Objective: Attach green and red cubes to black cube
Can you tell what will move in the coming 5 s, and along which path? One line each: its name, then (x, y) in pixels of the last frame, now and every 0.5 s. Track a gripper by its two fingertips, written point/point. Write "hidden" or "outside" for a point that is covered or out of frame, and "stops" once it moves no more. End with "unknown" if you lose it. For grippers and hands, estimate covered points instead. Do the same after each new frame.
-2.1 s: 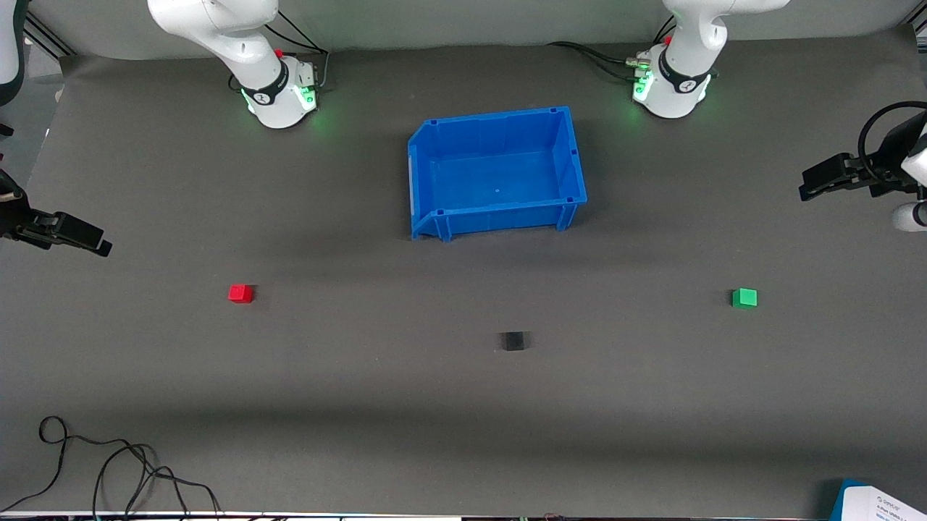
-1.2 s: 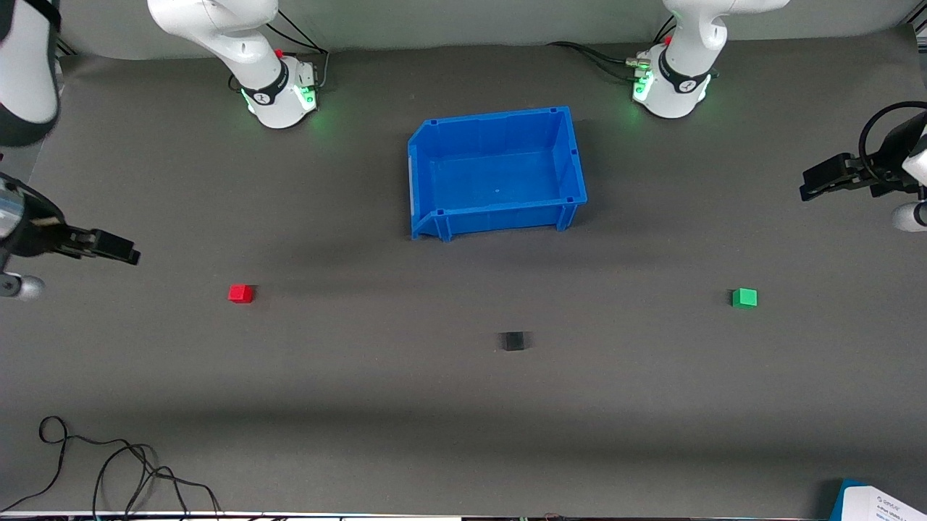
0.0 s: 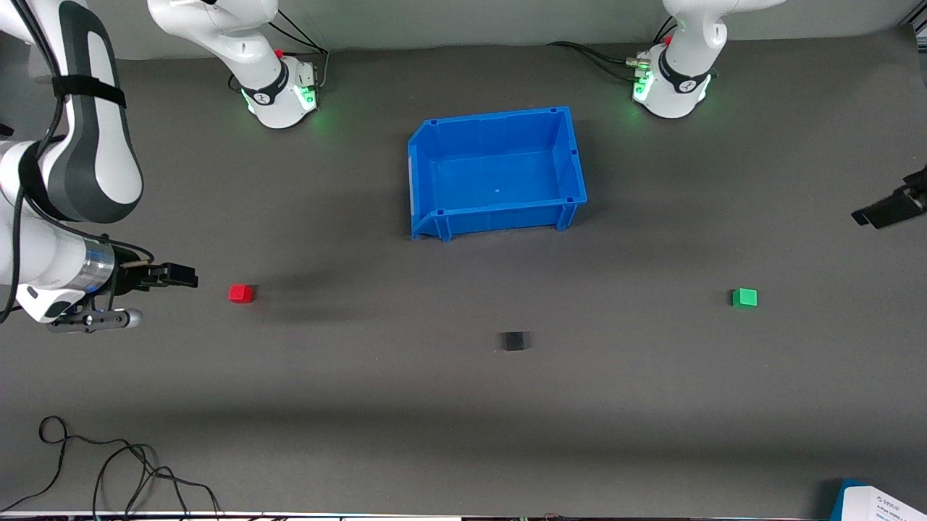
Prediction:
red cube: (240, 294) (240, 294) (240, 294) (240, 294) (240, 294) (240, 294) (240, 294) (240, 294) (240, 295) (240, 302) (252, 316)
green cube: (744, 298) (744, 298) (744, 298) (744, 298) (744, 298) (744, 298) (744, 298) (743, 298) (743, 299) (754, 305) (766, 315)
robot's left gripper: (855, 217)/(903, 185) (876, 259)/(890, 207) (860, 308)/(859, 259) (806, 323)/(802, 281) (772, 329)/(769, 290) (756, 320)/(755, 283) (752, 313)/(752, 285) (748, 309)/(748, 289) (744, 306)/(744, 291) (748, 309)/(748, 293) (776, 325)/(775, 308)
robot's right gripper: (151, 286)/(195, 283) (159, 279)/(199, 295) (153, 293)/(185, 320) (173, 291)/(188, 329) (206, 281)/(210, 320) (216, 284)/(213, 322) (224, 282)/(220, 318) (230, 282)/(225, 317) (235, 286)/(231, 315) (238, 295)/(235, 310) (243, 308)/(241, 324)

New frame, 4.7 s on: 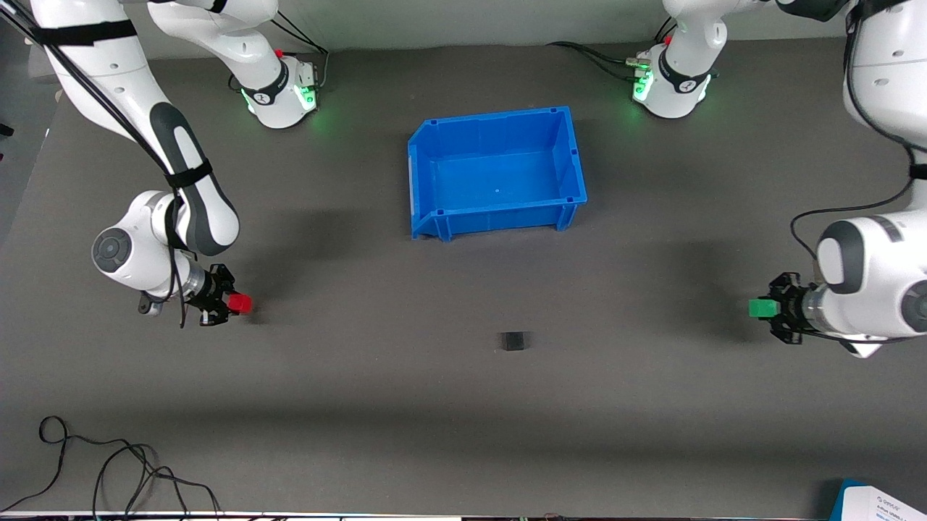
red cube: (240, 304) (260, 324) (274, 368) (335, 376) (387, 371) (426, 365) (461, 355) (482, 348) (491, 346) stops
green cube: (762, 308) (769, 319) (762, 331) (737, 336) (711, 337) (689, 338) (666, 339) (641, 339) (615, 341) (595, 345) (569, 340)
robot's left gripper: (763, 315)/(763, 299) (773, 328)/(773, 311) (765, 341)/(765, 323) (742, 349)/(742, 330) (718, 348)/(719, 330) (700, 350)/(700, 332) (667, 349)/(667, 332) (646, 347)/(646, 330) (618, 351)/(618, 334) (600, 355)/(600, 339) (574, 350)/(573, 335)
robot's right gripper: (238, 298)/(235, 313) (256, 317)/(254, 334) (273, 362)/(269, 380) (328, 377)/(325, 395) (381, 367)/(379, 384) (425, 362)/(423, 379) (459, 347)/(459, 364) (476, 345)/(475, 361) (490, 342)/(490, 357) stops

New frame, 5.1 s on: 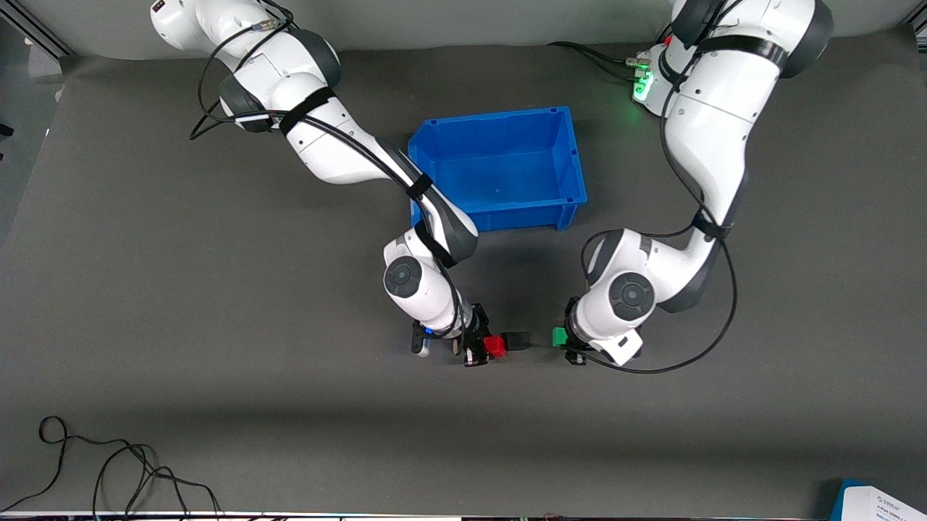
green cube: (561, 337) (539, 332) (536, 337) stops
robot's left gripper: (566, 347)/(566, 331) (544, 340)/(544, 325) (538, 346)/(539, 331) (544, 356)/(544, 341) (538, 355)/(538, 340) (540, 364)/(542, 331) (598, 388)/(598, 345) (698, 369)/(710, 320) (830, 276)/(865, 230) (880, 213)/outside (858, 203)/(922, 191)
robot's right gripper: (491, 342)/(491, 357) (493, 340)/(492, 356) (493, 331)/(492, 362) (486, 334)/(483, 374) (428, 338)/(430, 381) (368, 322)/(377, 364) (318, 301)/(333, 343) (302, 297)/(331, 328) (263, 283)/(300, 307) (197, 262)/(240, 283) (158, 242)/(206, 255)

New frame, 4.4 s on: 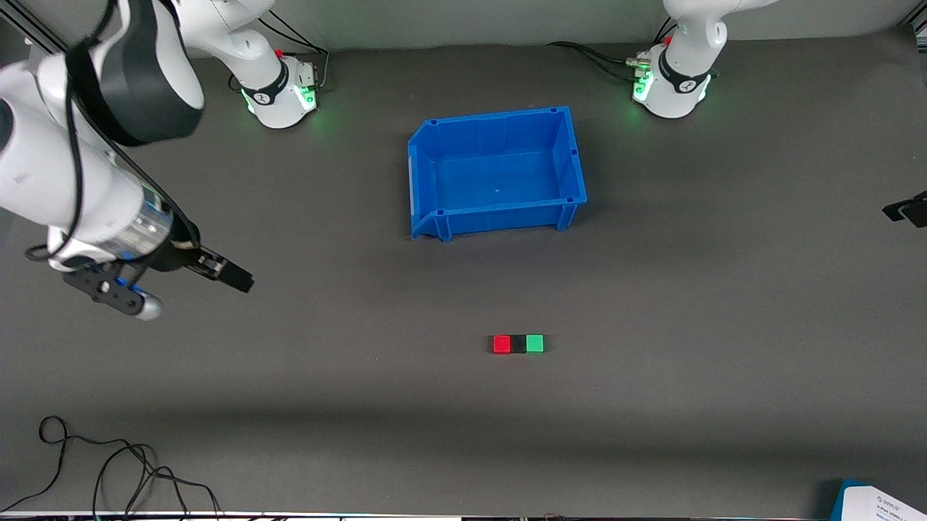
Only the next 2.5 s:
robot's left gripper: (886, 213)/outside (861, 204)/(925, 189) (823, 202)/(890, 196) (831, 199)/(898, 190) (819, 190)/(887, 186) (818, 191)/(885, 188)
robot's right gripper: (206, 267)/(249, 288) (161, 247)/(208, 261) (143, 237)/(191, 248) (146, 235)/(195, 244) (148, 233)/(197, 242) (138, 234)/(187, 243)

